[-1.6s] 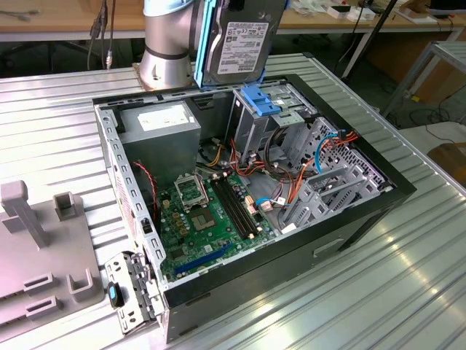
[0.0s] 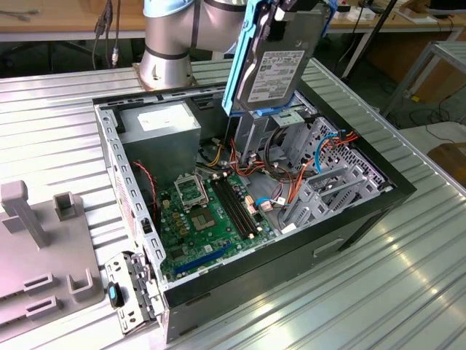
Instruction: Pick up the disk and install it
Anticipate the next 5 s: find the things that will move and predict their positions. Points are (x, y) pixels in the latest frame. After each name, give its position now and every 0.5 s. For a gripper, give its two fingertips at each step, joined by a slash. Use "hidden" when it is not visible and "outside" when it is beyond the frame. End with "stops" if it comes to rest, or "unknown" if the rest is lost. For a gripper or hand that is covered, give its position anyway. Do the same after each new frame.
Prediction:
hard disk in blue caddy: (275, 53) (281, 58) (287, 63) (293, 67) (301, 74) (310, 82) (319, 90) (328, 97) (338, 103) (346, 110) (352, 115)
gripper: (260, 25)/(272, 37) (267, 28)/(279, 41) (273, 33)/(285, 46) (279, 40)/(292, 53) (287, 48)/(300, 62) (296, 58)/(309, 72) (304, 65)/(318, 80) (318, 67)/(332, 81) (330, 72)/(344, 86) (339, 81)/(354, 96) (350, 87)/(366, 102)

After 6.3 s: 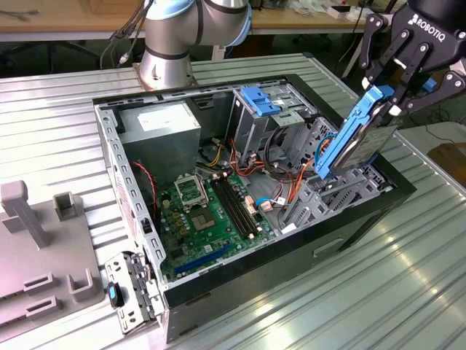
hard disk in blue caddy: (366, 129) (363, 135) (361, 140) (360, 143) (360, 144) (359, 145) stops
gripper: (364, 107)/(379, 121) (362, 112)/(375, 126) (359, 116)/(373, 130) (358, 121)/(371, 135) (357, 122)/(371, 136) (357, 125)/(370, 139) stops

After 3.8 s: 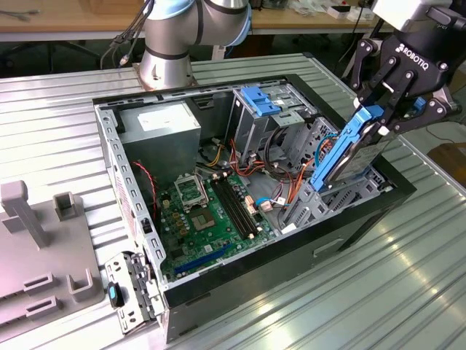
hard disk in blue caddy: (360, 145) (359, 146) (358, 147) (357, 148) (356, 149) (355, 150) (353, 152) (347, 159) (342, 166) (336, 173) (328, 182)
gripper: (358, 124)/(371, 138) (357, 124)/(371, 138) (356, 125)/(369, 139) (354, 128)/(367, 142) (353, 130)/(366, 144) (352, 132)/(365, 146) (352, 132)/(365, 146) (352, 132)/(365, 146) (351, 134)/(363, 148) stops

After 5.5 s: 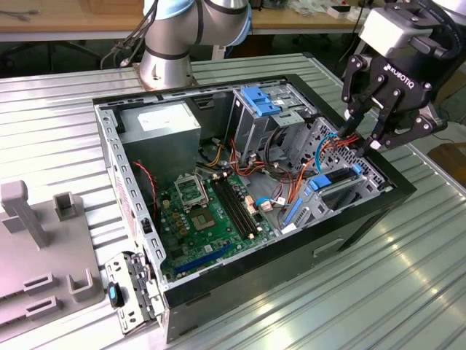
gripper: (350, 133)/(365, 151) (365, 139)/(369, 142) (371, 140)/(371, 140) (373, 139)/(373, 139) (377, 138)/(378, 138) (379, 138)/(380, 138) (382, 139)/(382, 139) (384, 139)/(384, 140) (383, 140)/(383, 141) (387, 139)/(387, 139) (391, 136)/(392, 137)

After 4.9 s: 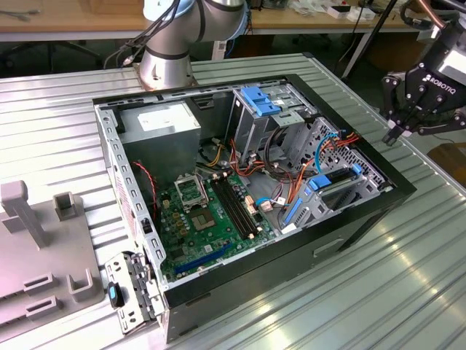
gripper: (390, 137)/(391, 137) (392, 135)/(392, 135) (389, 136)/(389, 136) (381, 130)/(381, 130) (377, 128)/(378, 129) (373, 126)/(373, 126) (372, 126)/(373, 126) (371, 127)/(372, 127) (371, 127)/(371, 127) (369, 127)/(370, 127) (365, 124)/(365, 124)

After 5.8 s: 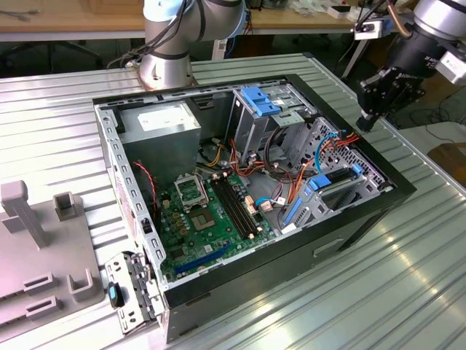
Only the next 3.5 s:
gripper: (363, 124)/(363, 124) (359, 126)/(368, 125) (357, 128)/(366, 127) (355, 130)/(364, 129) (355, 131)/(364, 130) (358, 131)/(361, 130) stops

